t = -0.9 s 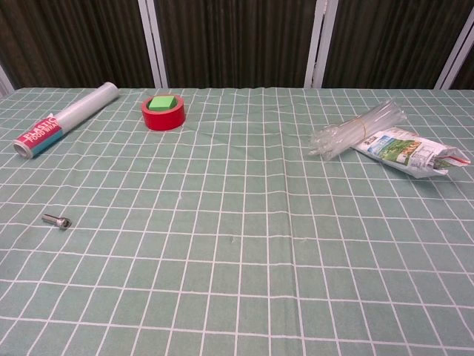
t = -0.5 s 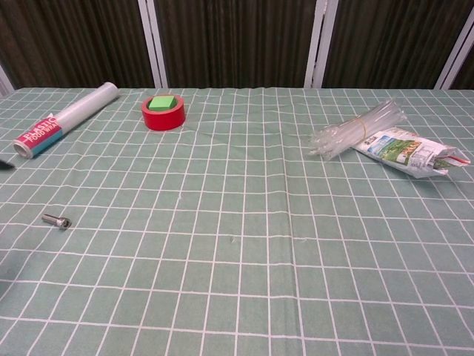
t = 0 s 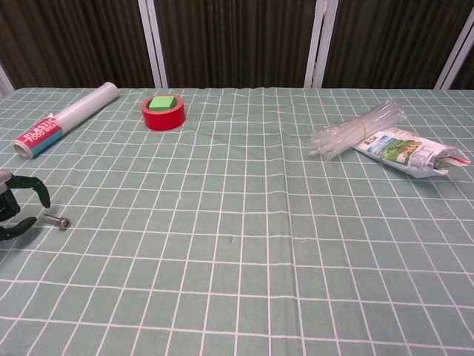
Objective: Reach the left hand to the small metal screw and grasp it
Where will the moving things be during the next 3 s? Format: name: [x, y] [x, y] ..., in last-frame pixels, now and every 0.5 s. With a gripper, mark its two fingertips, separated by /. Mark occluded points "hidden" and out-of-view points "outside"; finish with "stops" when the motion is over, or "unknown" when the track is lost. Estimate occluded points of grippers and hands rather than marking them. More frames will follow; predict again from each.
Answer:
small metal screw: [57, 221] [57, 221] [59, 220] [60, 217] [65, 213] [72, 217] [72, 218]
left gripper: [48, 207]/[36, 219] [52, 212]/[44, 220] [57, 214]/[51, 221] [57, 211]/[53, 218] [61, 205]/[57, 211] [71, 204]/[62, 215] [65, 175]/[44, 203]

